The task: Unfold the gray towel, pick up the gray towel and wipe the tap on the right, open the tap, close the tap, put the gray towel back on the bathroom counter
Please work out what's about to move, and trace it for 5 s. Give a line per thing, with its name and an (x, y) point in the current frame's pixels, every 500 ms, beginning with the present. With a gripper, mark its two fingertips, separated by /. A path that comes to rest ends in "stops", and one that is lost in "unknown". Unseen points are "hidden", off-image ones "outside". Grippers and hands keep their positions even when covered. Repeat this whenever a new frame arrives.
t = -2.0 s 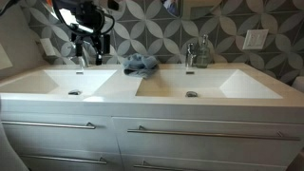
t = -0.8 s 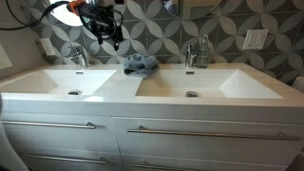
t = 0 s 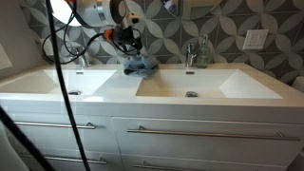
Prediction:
gray towel: (141, 66) (141, 66) (141, 66) (141, 66) (141, 67) (140, 68) (139, 65) (137, 58) (137, 59) (136, 62) (136, 66)
gripper: (138, 54)/(126, 51) (141, 57)/(129, 54) (144, 57)/(132, 56) (145, 61)/(134, 62) (144, 64)/(139, 64) (141, 65)/(140, 65) (137, 57)/(135, 56) (135, 34)/(134, 33) (133, 42)/(131, 42) (129, 61)/(127, 61) (129, 70)/(124, 69)

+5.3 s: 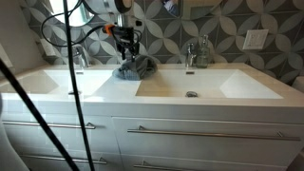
gray towel: (135, 68) (135, 68) (135, 68) (135, 68) (135, 69) (134, 69) (133, 69) (128, 67) (126, 61) (135, 45) (147, 38)
gripper: (133, 62)/(125, 60) (146, 55)/(133, 51) (147, 57)/(133, 53) (149, 66)/(135, 62) (149, 71)/(136, 68) (147, 73)/(134, 70) (143, 71)/(135, 69) (132, 70)/(129, 69) (131, 56)/(128, 56) (142, 37)/(139, 36) (154, 29)/(151, 27)

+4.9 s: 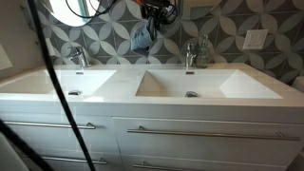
gray towel: (145, 38) (152, 39) (169, 36) (176, 42) (175, 48) (173, 48) (177, 42) (183, 35) (186, 37) (187, 42) (189, 46)
gripper: (154, 28)/(152, 27) (160, 30)/(157, 29) (175, 27)/(173, 26) (180, 33)/(178, 32) (179, 41)/(177, 39) (176, 44)/(175, 42) (179, 31)/(178, 29) (188, 22)/(186, 20) (190, 29)/(189, 27) (189, 40)/(187, 39) (190, 42)/(189, 41)

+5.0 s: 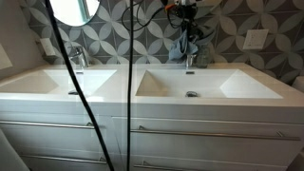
gray towel: (189, 46) (189, 45) (188, 46) (186, 46) (186, 46) (188, 47) (191, 48) (187, 47) (184, 48) (184, 48) (184, 51)
gripper: (190, 42)/(189, 41) (191, 42)/(190, 41) (189, 42)/(187, 41) (187, 42)/(186, 41) (188, 42)/(186, 41) (190, 43)/(189, 42) (193, 43)/(192, 43) (189, 44)/(188, 43) (186, 43)/(185, 42) (186, 44)/(184, 43) (186, 51)/(185, 51)

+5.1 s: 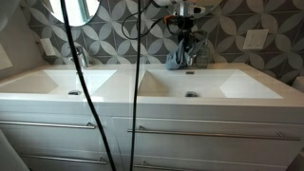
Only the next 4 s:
gray towel: (184, 52) (182, 50) (164, 44) (145, 39) (140, 47) (135, 56) (131, 63) stops
gripper: (186, 53)/(185, 52) (184, 52)/(182, 52) (171, 36)/(169, 35) (148, 30)/(146, 29) (134, 39)/(132, 38) (133, 54)/(131, 53) (139, 58)/(134, 54) (149, 37)/(134, 35) (138, 25)/(120, 27)

